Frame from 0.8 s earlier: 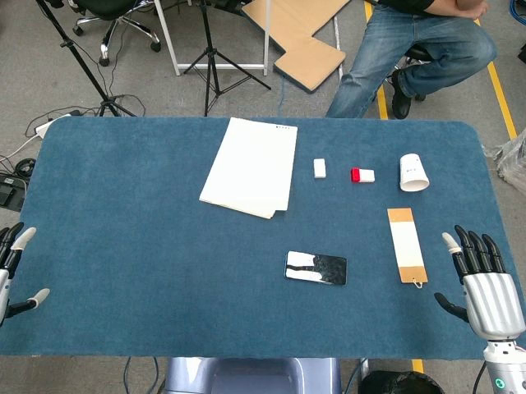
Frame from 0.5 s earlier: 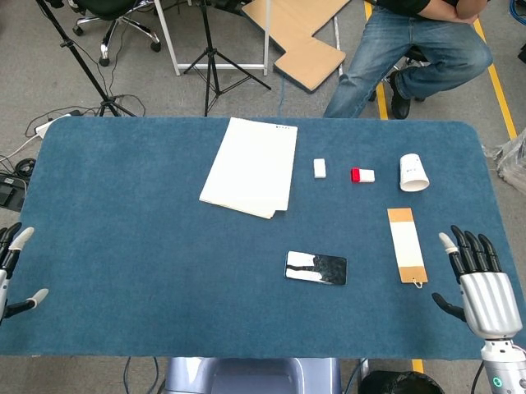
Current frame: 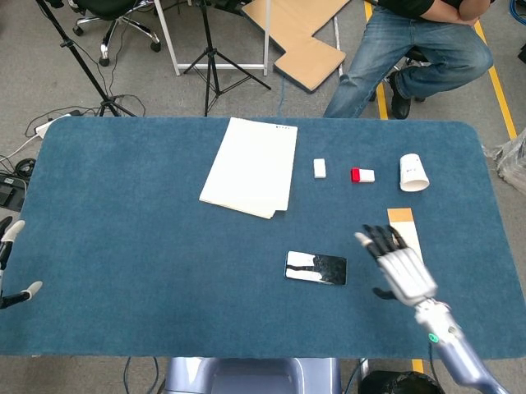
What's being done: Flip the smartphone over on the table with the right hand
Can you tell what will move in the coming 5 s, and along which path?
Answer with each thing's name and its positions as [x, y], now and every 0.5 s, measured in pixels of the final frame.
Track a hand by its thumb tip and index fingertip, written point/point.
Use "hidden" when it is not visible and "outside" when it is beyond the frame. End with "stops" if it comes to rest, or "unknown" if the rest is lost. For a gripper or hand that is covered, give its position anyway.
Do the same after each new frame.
smartphone with black screen and light blue back: [316, 268] [316, 268] [316, 268] [316, 268] [316, 266] [308, 265] [302, 256] [293, 243] [284, 260] [284, 273] [300, 275]
left robot hand: [41, 283]/[24, 222] [35, 280]/[19, 219] [38, 279]/[23, 219] [41, 279]/[26, 219] [42, 279]/[28, 219] [43, 279]/[29, 219] [44, 280]/[30, 220] [46, 281]/[32, 221] [47, 281]/[35, 221] [49, 281]/[37, 222] [53, 282]/[42, 222]
right robot hand: [374, 290]/[356, 234] [299, 270]/[279, 237] [298, 274]/[281, 245] [296, 277]/[282, 251] [295, 276]/[281, 250] [291, 276]/[274, 250] [291, 271]/[273, 234] [288, 256]/[286, 209] [285, 259]/[288, 222] [287, 264]/[288, 234] [314, 252]/[320, 202]

